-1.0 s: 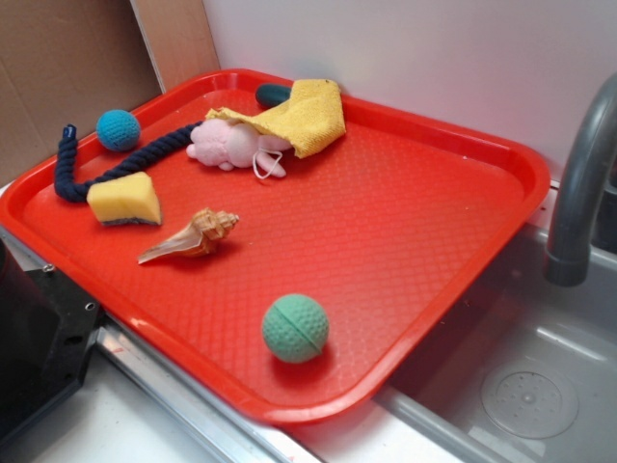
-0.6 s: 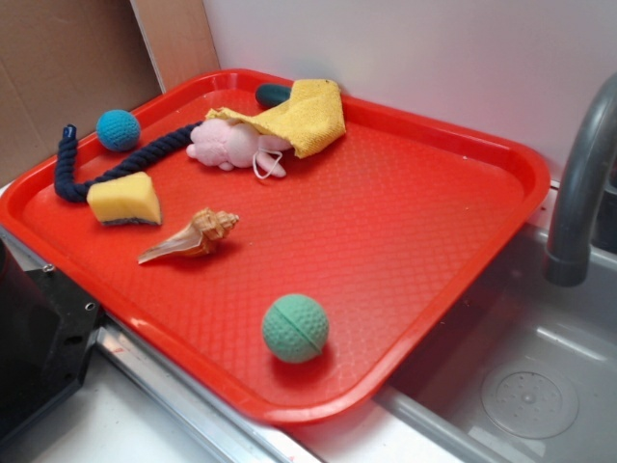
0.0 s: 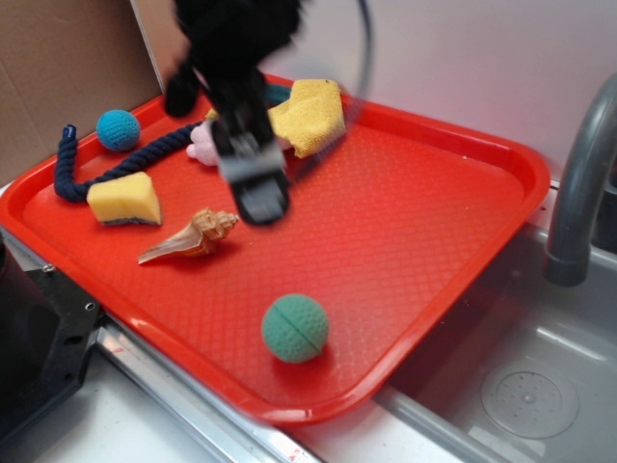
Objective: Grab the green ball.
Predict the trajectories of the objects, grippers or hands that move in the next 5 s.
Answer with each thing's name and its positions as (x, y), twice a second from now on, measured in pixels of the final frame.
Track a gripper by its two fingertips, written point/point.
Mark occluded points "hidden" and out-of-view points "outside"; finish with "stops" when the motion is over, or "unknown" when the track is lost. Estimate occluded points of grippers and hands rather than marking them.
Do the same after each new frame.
green dimpled ball: (295, 328) (295, 328) (295, 328) (288, 352) (263, 360) (269, 360) (267, 360) (269, 358) (270, 358) (271, 360) (281, 360)
robot's right gripper: (259, 156)/(272, 218) (291, 276)/(270, 352) (295, 295)/(272, 368) (290, 358)/(264, 436) (241, 334)/(228, 375) (208, 152)/(211, 163) (169, 103)/(175, 115) (252, 220)/(242, 271) (289, 322)/(262, 398) (277, 346)/(250, 419) (295, 353)/(273, 416)

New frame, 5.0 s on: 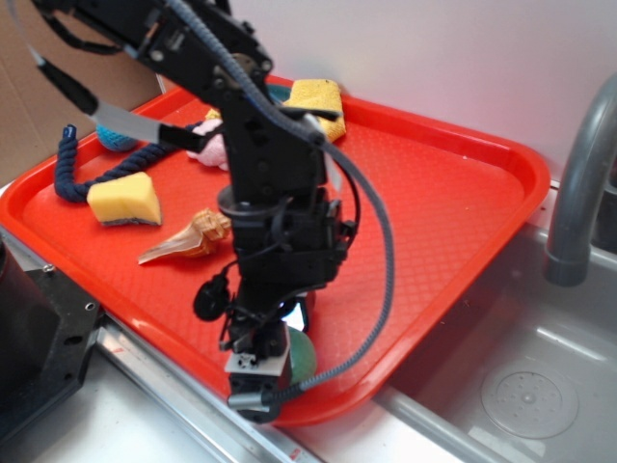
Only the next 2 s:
green dimpled ball: (281, 360) (269, 348) (218, 242) (128, 69) (100, 0)
robot's right gripper: (295, 353)/(273, 416) (278, 353)/(265, 393) (236, 266)/(231, 298) (122, 77)/(136, 93) outside

